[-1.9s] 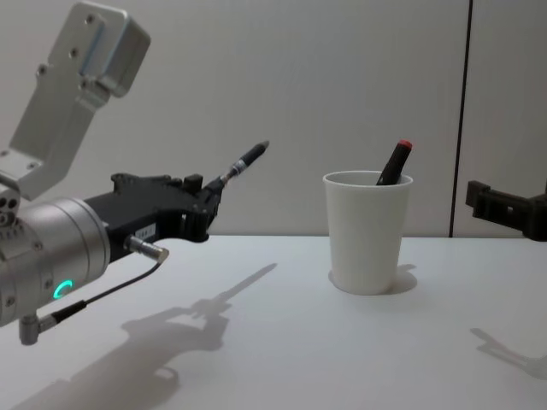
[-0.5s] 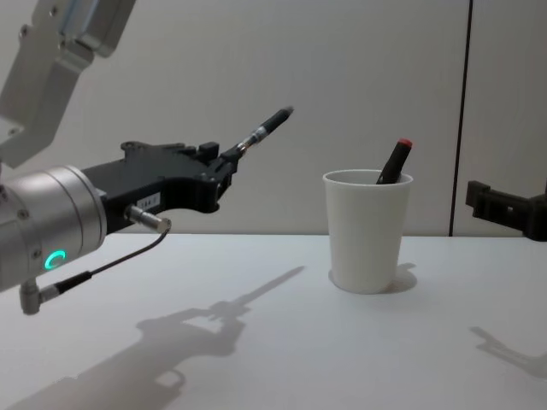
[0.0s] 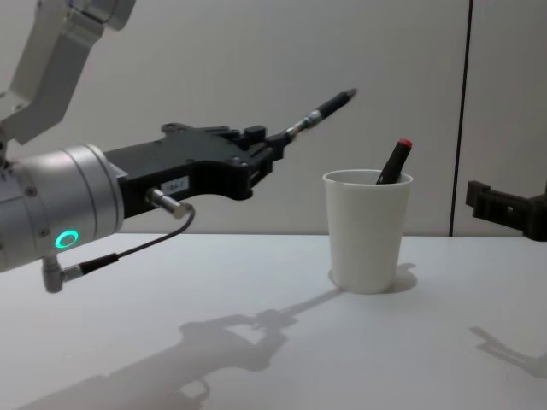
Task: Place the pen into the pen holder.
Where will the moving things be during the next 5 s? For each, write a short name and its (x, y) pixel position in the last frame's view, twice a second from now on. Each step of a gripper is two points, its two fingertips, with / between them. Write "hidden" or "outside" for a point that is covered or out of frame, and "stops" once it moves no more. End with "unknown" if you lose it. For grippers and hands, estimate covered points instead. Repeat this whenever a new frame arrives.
black and silver ballpoint pen: (304, 124) (380, 123) (426, 128) (443, 128) (447, 128) stops
left gripper: (261, 132)/(285, 141) (328, 132)/(351, 143) (369, 135)/(391, 148) (383, 135)/(405, 149) (387, 136)/(408, 149) stops
right gripper: (472, 193)/(545, 190) (472, 193)/(545, 190) (472, 193)/(545, 190) (472, 191)/(545, 186) (483, 183)/(545, 172) (507, 172)/(545, 149) (534, 151)/(545, 107) (544, 168)/(536, 97) (515, 166)/(505, 88) (486, 158)/(478, 77) (470, 150)/(463, 66)

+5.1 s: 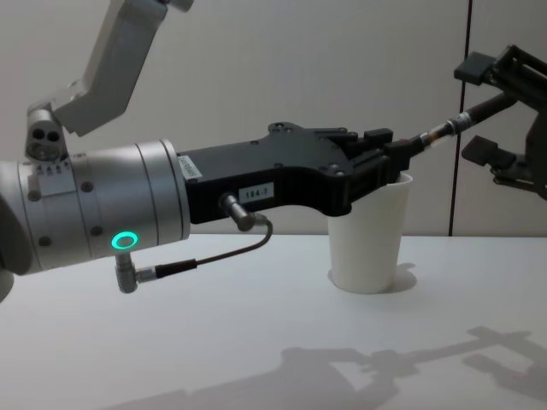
black and silver ballpoint pen: (449, 128) (449, 128) (449, 128) (449, 127) (450, 126) (447, 117) (443, 108) (434, 91) (413, 60) (416, 63) (412, 81)
left gripper: (388, 136)/(409, 149) (388, 136)/(409, 149) (387, 135)/(412, 151) (384, 135)/(417, 155) (381, 134)/(423, 158) (376, 132)/(428, 163) (370, 130)/(434, 168) (367, 129)/(438, 171) stops
right gripper: (468, 149)/(462, 65) (462, 138)/(458, 68) (458, 126)/(458, 78) (459, 118)/(460, 85) (460, 110)/(462, 93) (456, 100)/(458, 85) (451, 89)/(454, 76) (440, 70)/(445, 61) (415, 36)/(426, 32) (416, 37)/(430, 37) (409, 55)/(425, 56)

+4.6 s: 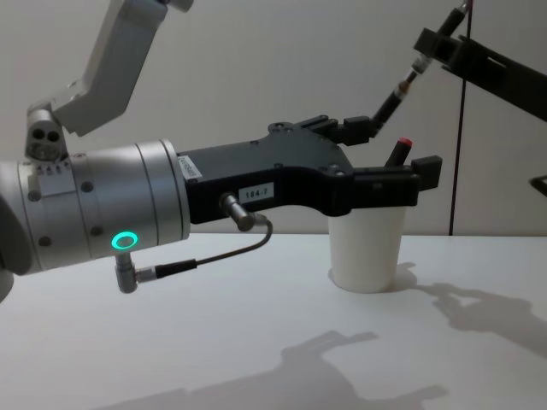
black and silver ballpoint pen: (419, 67) (409, 86) (399, 105) (393, 126) (390, 167) (387, 207) stops
left gripper: (367, 129)/(438, 171) (367, 129)/(438, 171) (367, 129)/(438, 171) (367, 129)/(438, 171) (367, 129)/(438, 171) (367, 129)/(438, 171) (367, 129)/(438, 171) (367, 129)/(438, 171) (353, 132)/(424, 172) (296, 144)/(367, 178) (236, 155)/(308, 185)
right gripper: (419, 40)/(433, 41) (406, 61)/(422, 62) (393, 81)/(410, 83) (385, 102)/(404, 104) (380, 118)/(408, 119) (372, 120)/(422, 119) (374, 113)/(442, 114) (432, 95)/(504, 102) (447, 114)/(521, 119) (461, 162)/(537, 159) (472, 193)/(545, 190)

